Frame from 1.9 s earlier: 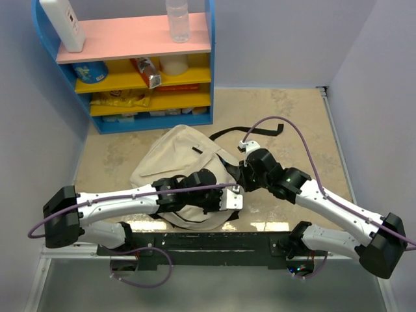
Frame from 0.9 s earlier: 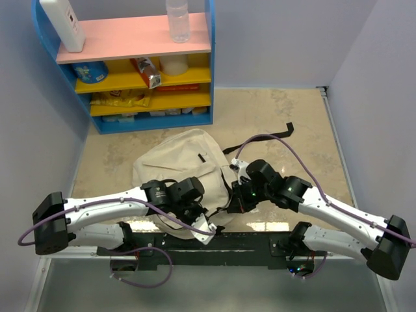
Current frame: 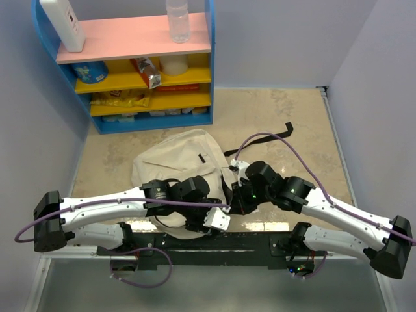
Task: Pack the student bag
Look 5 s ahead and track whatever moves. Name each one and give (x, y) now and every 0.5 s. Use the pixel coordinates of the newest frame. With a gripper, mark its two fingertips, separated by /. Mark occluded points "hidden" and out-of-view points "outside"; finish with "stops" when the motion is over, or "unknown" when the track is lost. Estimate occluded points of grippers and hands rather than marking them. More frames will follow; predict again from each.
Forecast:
beige backpack: (185, 183) (185, 183) (185, 183) (184, 182) (191, 175) (192, 175) (192, 175) (192, 177) (192, 181) (190, 183) (189, 185)
robot's left gripper: (213, 214)/(208, 230) (214, 212)/(214, 214) (215, 217)/(215, 217) (215, 214)/(215, 214) (206, 229)/(206, 229) (216, 188)/(216, 211) (227, 180)/(237, 203) (236, 190)/(236, 191) (227, 210)/(227, 210) (218, 220)/(218, 221) (212, 222)/(209, 228)
robot's right gripper: (229, 211)/(229, 211) (230, 211)/(230, 211) (231, 202)/(231, 202) (234, 194)/(234, 194) (250, 168)/(250, 168) (245, 174)/(245, 174) (246, 174)/(246, 174) (247, 176)/(247, 176) (249, 174)/(249, 174) (243, 178)/(243, 178) (242, 186)/(242, 186)

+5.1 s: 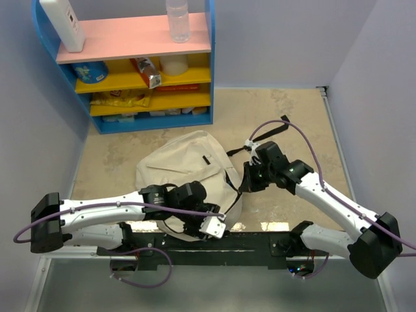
beige backpack: (189, 185) (189, 185) (189, 186) (189, 186) (187, 187) (186, 186) (186, 185) (184, 185) (184, 181) stops
robot's left gripper: (213, 218)/(206, 235) (229, 195)/(231, 217) (234, 205)/(234, 205) (231, 212)/(231, 212) (225, 215)/(225, 216) (224, 212)/(224, 212) (224, 213)/(224, 213) (220, 209)/(220, 209) (226, 202)/(223, 213) (231, 190)/(233, 216) (229, 208)/(228, 221)
robot's right gripper: (241, 189)/(241, 189) (241, 188)/(241, 188) (241, 188)/(241, 188) (240, 192)/(240, 192) (234, 188)/(234, 188) (236, 181)/(236, 181) (239, 181)/(239, 181) (229, 178)/(229, 178) (236, 168)/(236, 168) (242, 172)/(242, 172) (247, 180)/(247, 180)

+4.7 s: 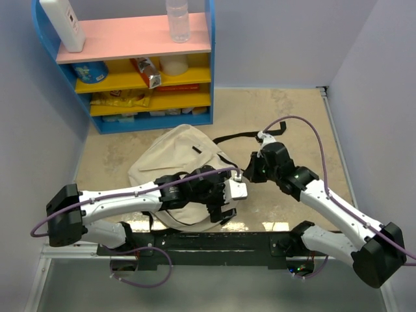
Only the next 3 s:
beige backpack: (186, 177) (189, 182) (193, 190) (194, 194) (193, 188) (195, 177) (197, 173)
robot's left gripper: (229, 190)/(232, 216) (229, 215)/(229, 215) (212, 245)/(212, 245) (197, 248)/(197, 248) (212, 216)/(210, 219) (231, 139)/(228, 165) (181, 113)/(191, 137)
robot's right gripper: (244, 174)/(244, 174) (247, 184)/(247, 184) (245, 200)/(245, 200) (242, 206)/(242, 206) (241, 181)/(241, 181) (237, 136)/(239, 136) (236, 130)/(257, 132)

